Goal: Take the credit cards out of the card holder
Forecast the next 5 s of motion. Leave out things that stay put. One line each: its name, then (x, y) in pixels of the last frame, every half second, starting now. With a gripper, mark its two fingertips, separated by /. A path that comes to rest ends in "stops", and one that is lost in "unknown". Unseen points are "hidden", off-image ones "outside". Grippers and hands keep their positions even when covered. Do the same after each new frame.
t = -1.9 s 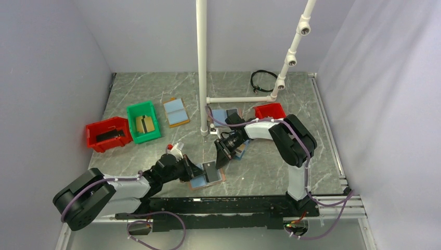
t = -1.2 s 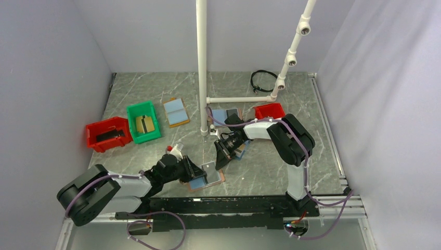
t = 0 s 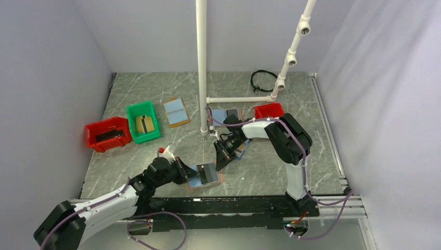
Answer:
first black credit card: (205, 173) (200, 172) (206, 165) (215, 154) (222, 147) (224, 146) (224, 146) (225, 146) (208, 148) (184, 144) hidden
robot's left gripper: (199, 173)/(199, 173) (195, 172)/(195, 172) (197, 168)/(197, 168) (212, 153)/(212, 153) (217, 147)/(217, 147) (216, 146)/(218, 147) (205, 148)/(214, 152) (220, 147)/(223, 149) (218, 151)/(218, 151) (183, 147)/(183, 147) (145, 124)/(145, 124)
robot's right gripper: (216, 170)/(217, 170) (217, 168)/(217, 168) (218, 157)/(219, 155) (226, 148)/(227, 145) (227, 147)/(227, 143) (226, 146)/(226, 146) (228, 147)/(228, 147) (227, 147)/(227, 147) (229, 148)/(228, 146) (230, 145)/(231, 141) (230, 145)/(231, 141)

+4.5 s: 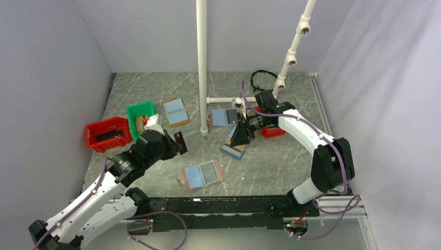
first black credit card: (181, 142) hidden hidden (116, 132) (115, 133) (110, 136) hidden (110, 136) stops
robot's left gripper: (180, 146)/(180, 146) (143, 121)/(143, 121) (114, 122)/(114, 122) (110, 123)/(110, 123) (108, 129)/(108, 127) (109, 135)/(109, 120) (144, 137)/(148, 123) (176, 160)/(180, 154) (191, 172)/(193, 170) (201, 172)/(204, 171) (203, 170)/(207, 168)
robot's right gripper: (230, 145)/(231, 141) (230, 145)/(231, 141) (231, 147)/(231, 143) (231, 149)/(231, 146) (232, 150)/(232, 146) (232, 150)/(232, 147) (229, 154)/(229, 150) (224, 171)/(224, 169) (220, 174)/(220, 172) stops

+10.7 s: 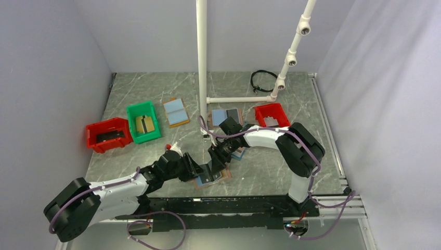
brown card holder with blue sleeves: (212, 173) (213, 171) (215, 167) (216, 161) (218, 155) (219, 155) stops
second black credit card: (217, 171) (218, 169) (220, 166) (223, 159) (225, 153) stops
robot's left gripper: (201, 174)/(205, 171) (204, 170)/(204, 170) (207, 167)/(207, 167) (211, 161)/(211, 161) (212, 155)/(212, 155) (214, 154)/(214, 154) (212, 156)/(212, 156) (208, 156)/(208, 157) (207, 159)/(207, 159) (202, 160)/(203, 160) (198, 167)/(205, 167)
robot's right gripper: (212, 173)/(214, 169) (217, 162)/(219, 156) (226, 150)/(229, 135) (221, 161)/(222, 152) (220, 161)/(221, 156) (219, 159)/(219, 157) (219, 159)/(219, 159) stops

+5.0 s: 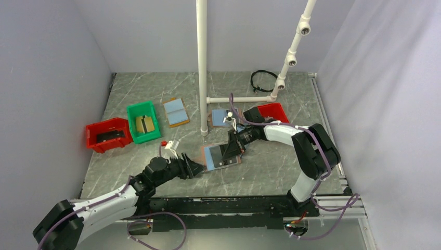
brown card holder with blue sleeves: (222, 156) (222, 156) (222, 156) (219, 154) (213, 157) (209, 162) stops
second black credit card: (228, 153) (228, 153) (229, 154) (226, 152) (222, 153) (221, 153) (221, 153) (221, 153) (221, 153) (220, 155) (204, 153)
robot's left gripper: (198, 166)/(205, 166) (204, 164)/(209, 165) (210, 163)/(210, 163) (206, 160)/(206, 160) (202, 162)/(202, 162) (196, 170)/(196, 170) (187, 169)/(195, 165) (193, 159)/(203, 155) (211, 153)/(216, 152) (219, 149)/(219, 149) (209, 149)/(209, 149)

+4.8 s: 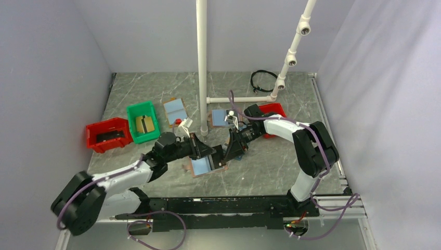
second black credit card: (218, 157) (174, 144) (131, 130) (115, 131) (113, 133) (112, 134) hidden (111, 135) stops
robot's left gripper: (216, 150)/(216, 150) (171, 139)/(171, 139) (123, 125)/(123, 125) (103, 124)/(103, 124) (100, 126)/(100, 126) (99, 139)/(103, 127) (126, 130)/(131, 117) (173, 144)/(179, 137) (200, 164)/(205, 159) (207, 162)/(211, 159) (205, 163)/(208, 161)
robot's right gripper: (225, 159)/(225, 157) (228, 153)/(229, 145) (228, 152)/(230, 144) (228, 152)/(230, 144) (228, 153)/(230, 145) (228, 153)/(230, 145) (228, 154)/(229, 146) (226, 156)/(227, 149) (222, 160)/(224, 157) stops

